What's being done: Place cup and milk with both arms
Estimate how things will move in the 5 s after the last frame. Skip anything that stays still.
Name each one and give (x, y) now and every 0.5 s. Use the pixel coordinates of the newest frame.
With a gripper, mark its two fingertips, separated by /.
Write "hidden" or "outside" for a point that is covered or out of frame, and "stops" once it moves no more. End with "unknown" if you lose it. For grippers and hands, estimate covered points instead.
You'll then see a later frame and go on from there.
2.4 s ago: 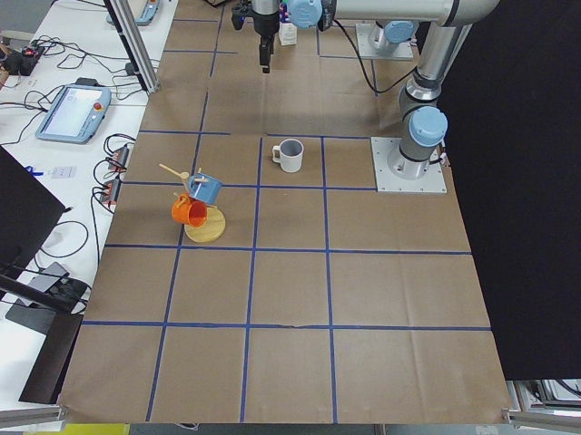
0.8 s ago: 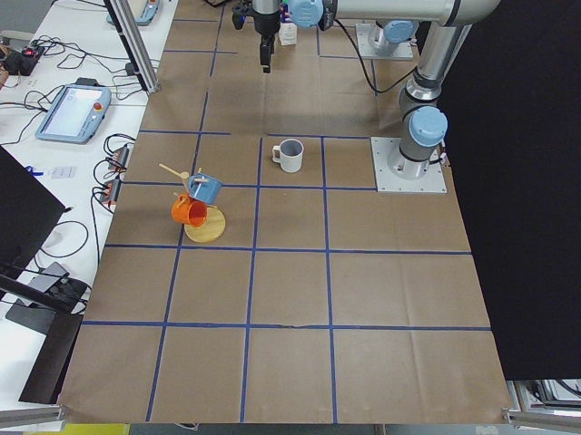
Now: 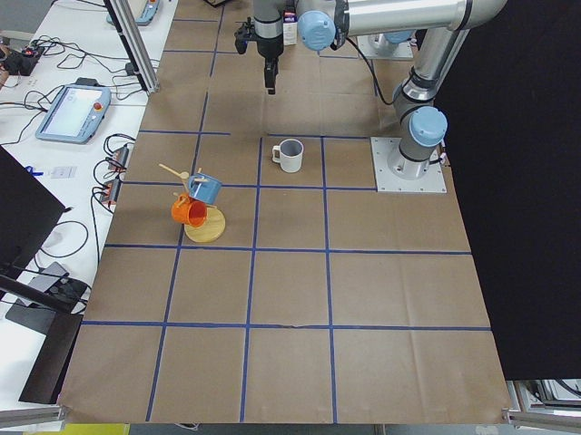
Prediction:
white mug: (290, 156) (290, 156) (290, 156) (289, 156) (287, 154) (279, 148) (253, 126) (245, 113) (236, 101) (227, 88) (227, 88)
robot's left gripper: (272, 89)/(274, 71) (279, 138)/(282, 118) (286, 158)/(289, 138) (287, 165)/(289, 146) (288, 164)/(289, 155) (283, 156)/(283, 156) (248, 125)/(248, 124) (223, 96)/(223, 95) (224, 90)/(224, 90) (226, 92)/(227, 92) (226, 95)/(228, 89)

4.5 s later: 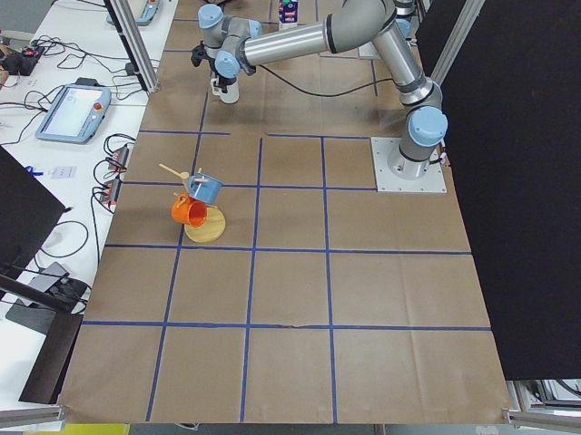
blue and white milk carton: (288, 22) (288, 22) (288, 22) (288, 22) (288, 22) (288, 22) (288, 22) (288, 22) (285, 19) (282, 15) (279, 12)
robot's left gripper: (226, 92)/(227, 92) (226, 95)/(228, 89) (227, 85)/(233, 70) (252, 53)/(257, 35) (278, 50)/(281, 33) (298, 66)/(300, 49) (294, 72)/(295, 54) stops
robot's right gripper: outside outside outside outside outside outside (284, 5)/outside (290, 11)/(287, 1) (292, 14)/(289, 3) (289, 11)/(287, 4) (283, 2)/outside

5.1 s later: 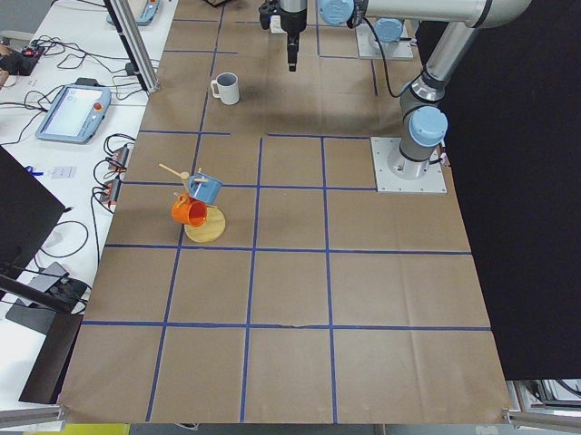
blue and white milk carton: (279, 12) (267, 10) (256, 9) (242, 19) (226, 44) (223, 52) (225, 57) (226, 61) stops
robot's right gripper: (281, 0)/outside outside outside (236, 5)/outside (223, 32)/(224, 26) (224, 50)/(225, 43) (225, 57)/(227, 50) (221, 51)/(225, 37) (230, 25)/(230, 11) (246, 1)/outside outside

